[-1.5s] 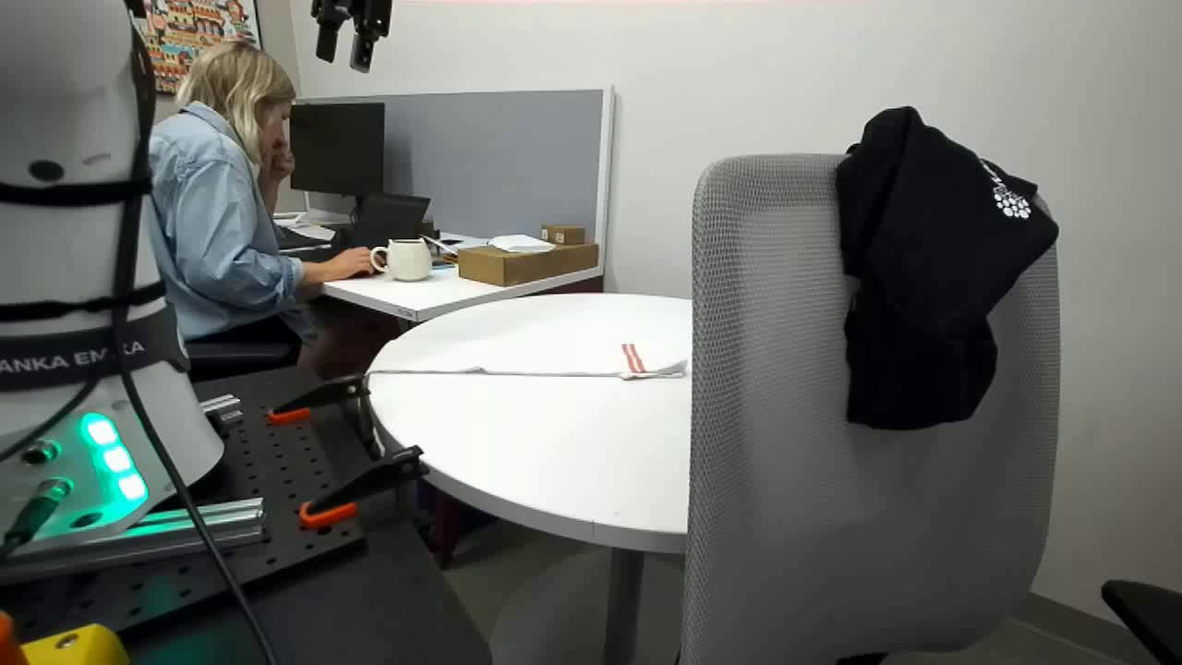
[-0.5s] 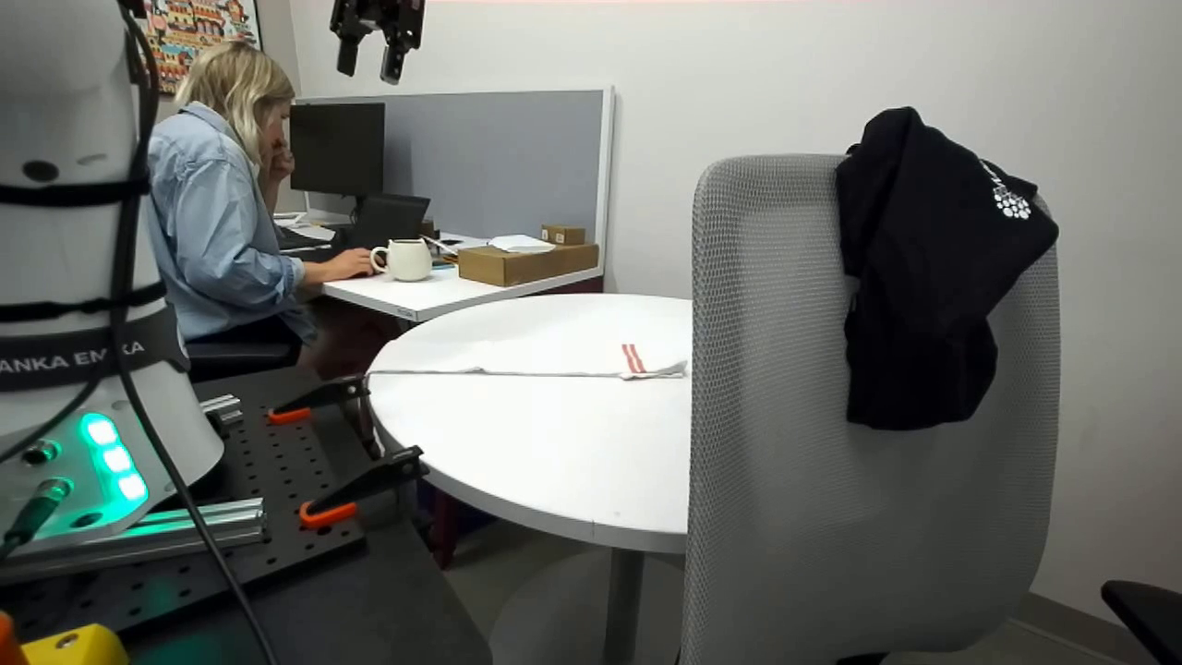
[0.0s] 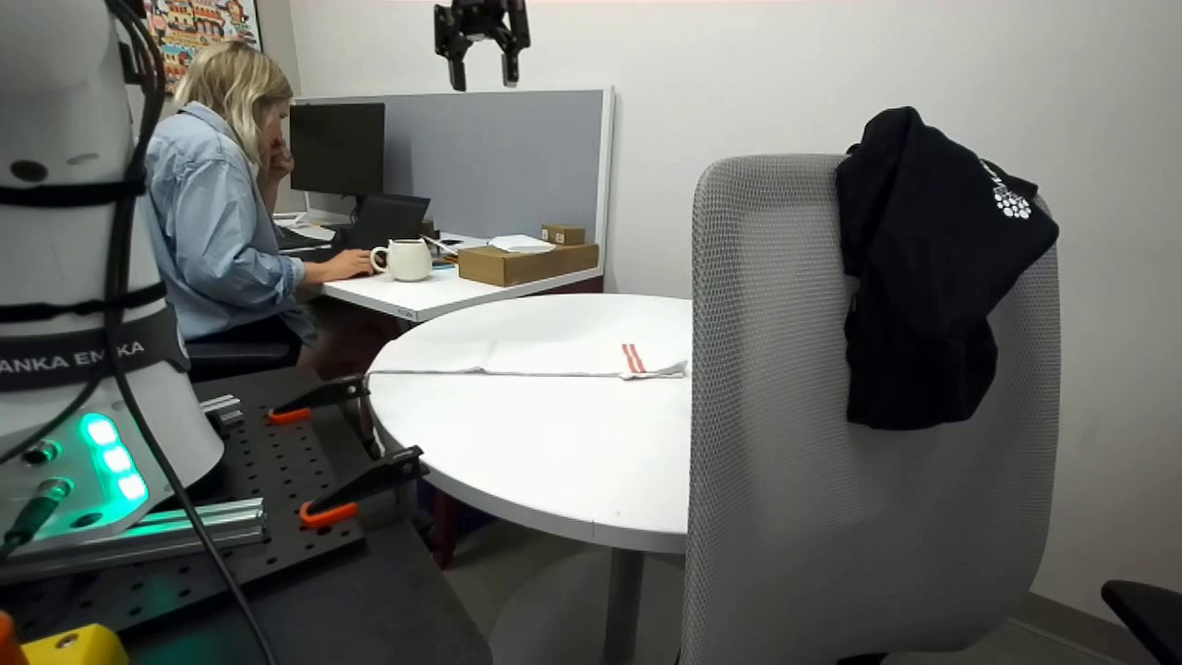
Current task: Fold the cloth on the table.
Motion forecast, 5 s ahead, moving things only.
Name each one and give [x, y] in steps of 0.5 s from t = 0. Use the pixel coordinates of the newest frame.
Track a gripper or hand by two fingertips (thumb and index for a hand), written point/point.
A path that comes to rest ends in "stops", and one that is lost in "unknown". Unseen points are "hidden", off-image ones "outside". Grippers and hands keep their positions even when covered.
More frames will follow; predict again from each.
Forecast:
white cloth with red stripes: [524, 358] [524, 358] [524, 358] [524, 358] [524, 358] [524, 358] [524, 358] [523, 358] [522, 356] [525, 342] [569, 317]
gripper: [511, 87]/[464, 91] [621, 140]/[575, 143] [662, 203]/[618, 200] [688, 245]/[644, 240] [705, 284]/[662, 277] [697, 332]/[654, 321] [691, 362]/[649, 348] [672, 374]/[647, 364] [656, 367]/[652, 366] [671, 315]/[668, 314] [699, 195]/[696, 195]

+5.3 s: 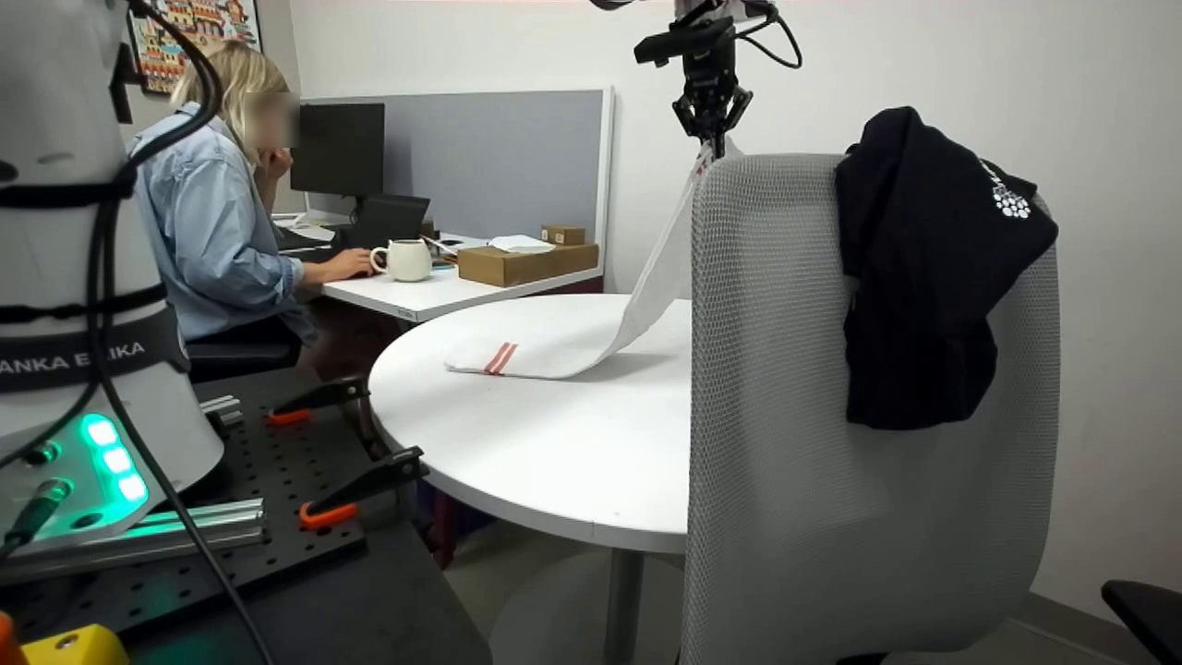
white cloth with red stripes: [609, 307] [600, 305] [569, 305] [534, 298] [499, 292] [474, 284] [458, 299] [470, 308] [481, 316] [490, 319] [498, 318]
human hand on the left: [272, 150]/[279, 144] [272, 148]/[279, 140] [272, 148]/[279, 140] [272, 148]/[279, 140] [272, 148]/[279, 140] [272, 148]/[279, 140] [272, 148]/[279, 140] [272, 148]/[279, 140] [272, 148]/[279, 140] [279, 171]/[289, 165] [292, 211]/[307, 207]
gripper: [716, 161]/[712, 161] [685, 161]/[681, 161] [591, 158]/[587, 157] [527, 152]/[523, 150] [462, 142]/[459, 139] [427, 140]/[424, 137] [413, 170]/[410, 166] [453, 187]/[451, 183] [482, 215]/[480, 211] [522, 231]/[519, 228] [530, 243]/[526, 240]

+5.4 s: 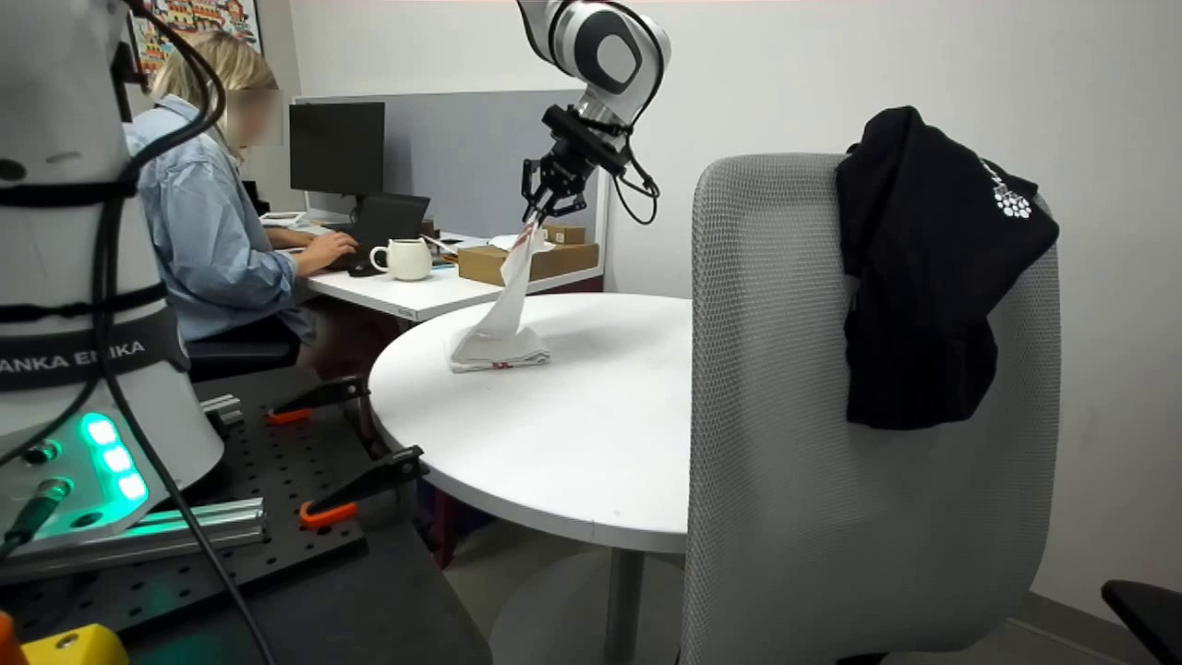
white cloth with red stripes: [504, 318] [504, 311] [507, 318] [507, 325] [504, 326] [498, 322] [494, 326] [496, 334] [498, 340] stops
human hand on the left: [303, 242]/[321, 240] [310, 242]/[332, 240] [310, 242]/[332, 240] [310, 242]/[332, 240] [309, 242]/[331, 240] [308, 234]/[328, 231] [302, 210]/[319, 206] [288, 177]/[300, 171] [279, 157]/[288, 150] stops
human hand on the right: [340, 248]/[356, 246] [338, 249]/[355, 249] [341, 249]/[359, 249] [347, 250]/[366, 249] [350, 250]/[369, 249] [351, 250]/[369, 248] [355, 254]/[373, 252] [360, 260]/[378, 257] stops
gripper: [529, 231]/[525, 229] [533, 204]/[529, 202] [531, 231]/[528, 229] [539, 267]/[536, 265] [516, 255]/[513, 252] [485, 254]/[482, 251] [491, 274]/[487, 271] [505, 283]/[501, 281] [483, 302]/[480, 300] [487, 325]/[476, 317] [521, 331]/[487, 305]

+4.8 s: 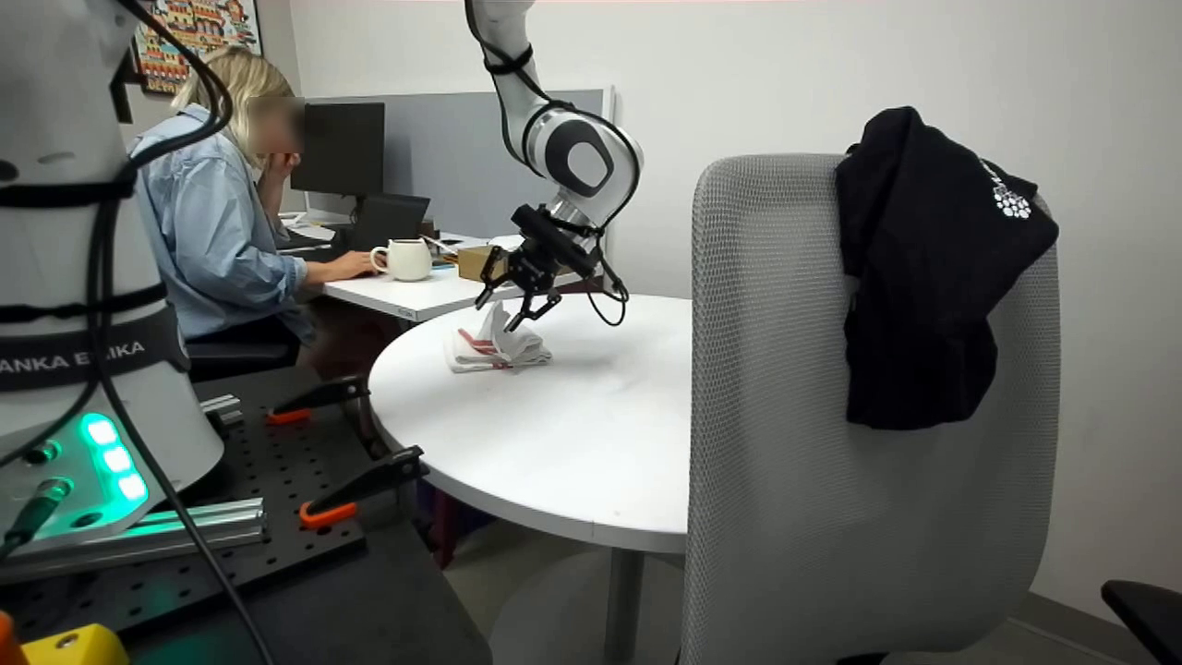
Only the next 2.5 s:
human hand on the left: [279, 157]/[288, 150] [271, 159]/[276, 151] [262, 161]/[265, 152] [262, 161]/[261, 150] [271, 157]/[271, 145] [270, 157]/[273, 148]
gripper: [505, 331]/[479, 312] [546, 322]/[504, 293] [558, 264]/[519, 236] [544, 218]/[509, 195] [540, 160]/[498, 155] [538, 154]/[496, 150]

